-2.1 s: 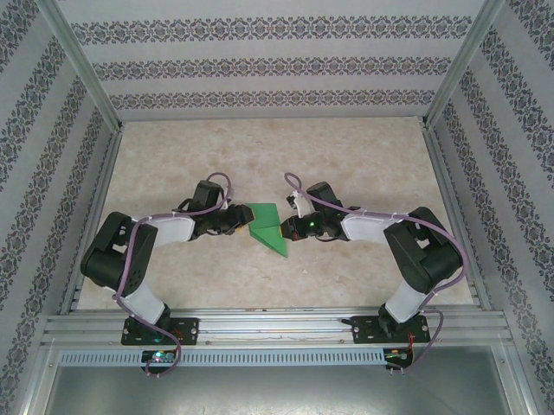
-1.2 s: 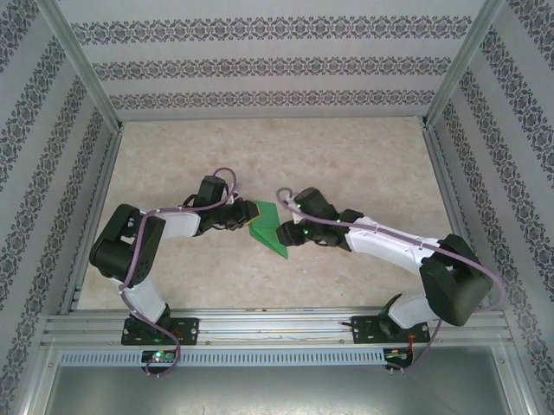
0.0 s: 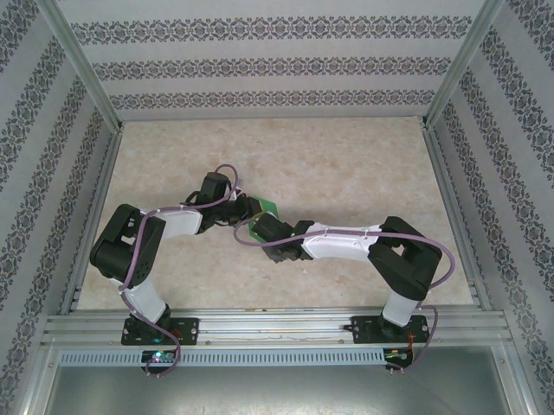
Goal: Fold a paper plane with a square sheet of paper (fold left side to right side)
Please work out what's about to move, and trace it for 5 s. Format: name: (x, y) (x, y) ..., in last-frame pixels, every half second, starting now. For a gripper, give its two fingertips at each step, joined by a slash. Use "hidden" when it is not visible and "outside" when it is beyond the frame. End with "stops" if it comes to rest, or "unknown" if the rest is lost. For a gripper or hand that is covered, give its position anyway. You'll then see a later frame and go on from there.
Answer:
robot's left gripper: (261, 213)/(263, 210) (260, 213)/(263, 210) (254, 211)/(259, 207) (218, 207)/(224, 201) (228, 220)/(234, 215) (257, 233)/(263, 228) (263, 230)/(270, 226) stops
robot's right gripper: (274, 248)/(283, 241) (277, 248)/(281, 245) (279, 246)/(279, 246) (278, 248)/(278, 248) (280, 249)/(280, 249) (279, 250)/(280, 250) (279, 251)/(279, 250) (278, 250)/(279, 250) (277, 250)/(280, 250) (276, 236)/(284, 236) (277, 233)/(283, 235)

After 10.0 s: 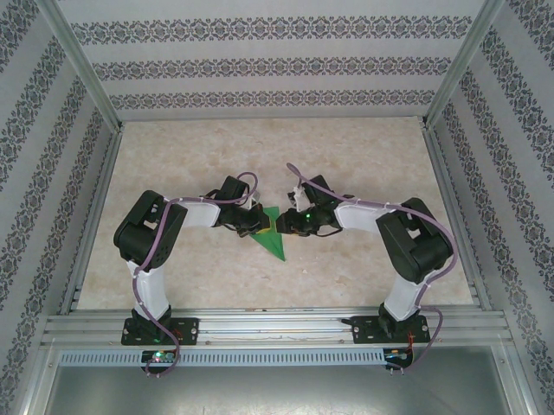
robot's right gripper: (277, 230)/(285, 232) (280, 238)/(280, 238) (274, 252)/(274, 252) (276, 254)/(277, 254) (278, 256)/(279, 256) (279, 257)/(279, 257) (279, 258)/(280, 258) (280, 260)/(281, 260) (282, 258)/(282, 258) (275, 247)/(275, 247) (274, 253)/(275, 253)

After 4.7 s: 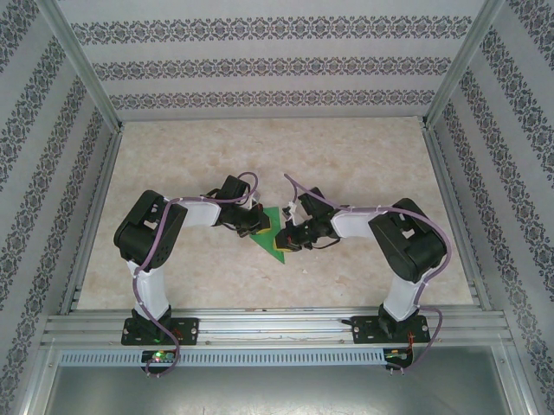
robot's right gripper: (274, 248)/(274, 248) (276, 254)/(277, 254) (274, 249)/(274, 249) (274, 249)/(274, 250) (277, 254)/(278, 254) (279, 257)/(279, 257) (282, 263)/(282, 263) (287, 268)/(288, 268) (275, 245)/(275, 245) stops

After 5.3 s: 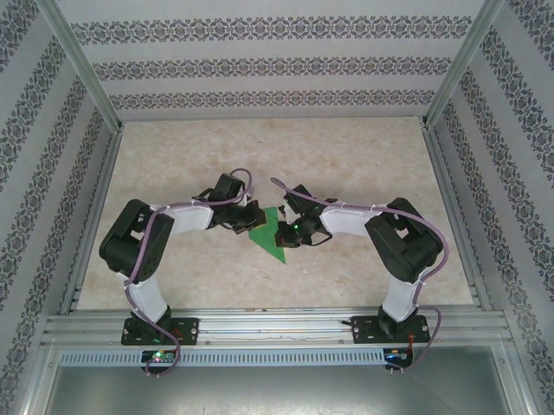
robot's left gripper: (266, 223)/(266, 223) (272, 229)/(272, 229) (271, 228)/(271, 228) (268, 225)/(269, 225) (257, 211)/(258, 211) (244, 197)/(244, 197) (264, 211)/(264, 211) (268, 223)/(268, 223) stops
robot's right gripper: (279, 246)/(279, 246) (279, 246)/(279, 246) (279, 246)/(279, 246) (279, 246)/(279, 246) (279, 246)/(279, 246) (279, 246)/(279, 246) (279, 247)/(279, 246) (278, 247)/(278, 246) (275, 239)/(275, 239) (269, 237)/(269, 237) (269, 239)/(269, 239)

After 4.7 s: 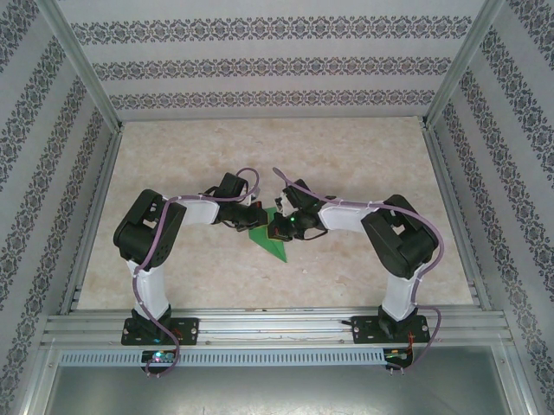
green folded paper: (267, 232) (267, 232) (268, 232) (269, 233) (269, 233) (267, 232) (267, 232) (267, 226) (274, 188) (262, 187) (263, 186)
robot's left gripper: (268, 223)/(268, 223) (268, 223)/(268, 223) (268, 224)/(268, 223) (268, 224)/(269, 224) (269, 225)/(269, 225) (263, 203)/(270, 201) (236, 208)/(244, 206) (229, 201)/(238, 198) (236, 182)/(241, 182) (255, 180)/(258, 181) (258, 179)/(259, 180)
robot's right gripper: (269, 237)/(269, 237) (269, 239)/(269, 239) (271, 245)/(271, 245) (278, 253)/(278, 253) (289, 266)/(289, 266) (290, 240)/(301, 241) (277, 237)/(283, 236) (277, 230)/(278, 230) (283, 192)/(283, 192) (277, 192)/(278, 192) (274, 195)/(274, 195)

